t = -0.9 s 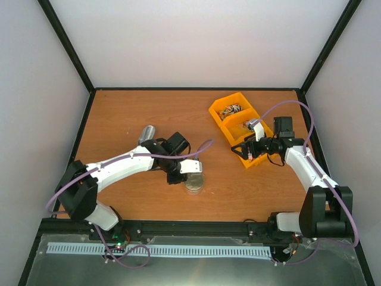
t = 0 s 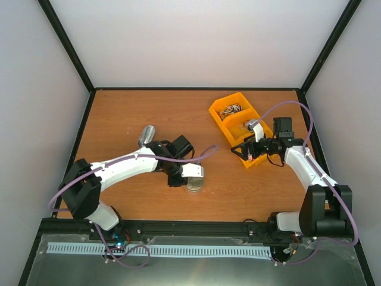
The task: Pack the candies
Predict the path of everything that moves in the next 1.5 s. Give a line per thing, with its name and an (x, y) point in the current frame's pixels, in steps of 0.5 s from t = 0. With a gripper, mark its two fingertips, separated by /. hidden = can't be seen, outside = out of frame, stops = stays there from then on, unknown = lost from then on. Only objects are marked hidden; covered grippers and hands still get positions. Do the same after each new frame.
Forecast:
robot's left gripper: (186, 182)/(186, 183) (178, 152)/(183, 164) (140, 117)/(156, 127) (119, 131)/(137, 134)
robot's right gripper: (232, 150)/(244, 141) (232, 148)/(245, 139) (245, 125)/(261, 117) (254, 133)/(270, 129)

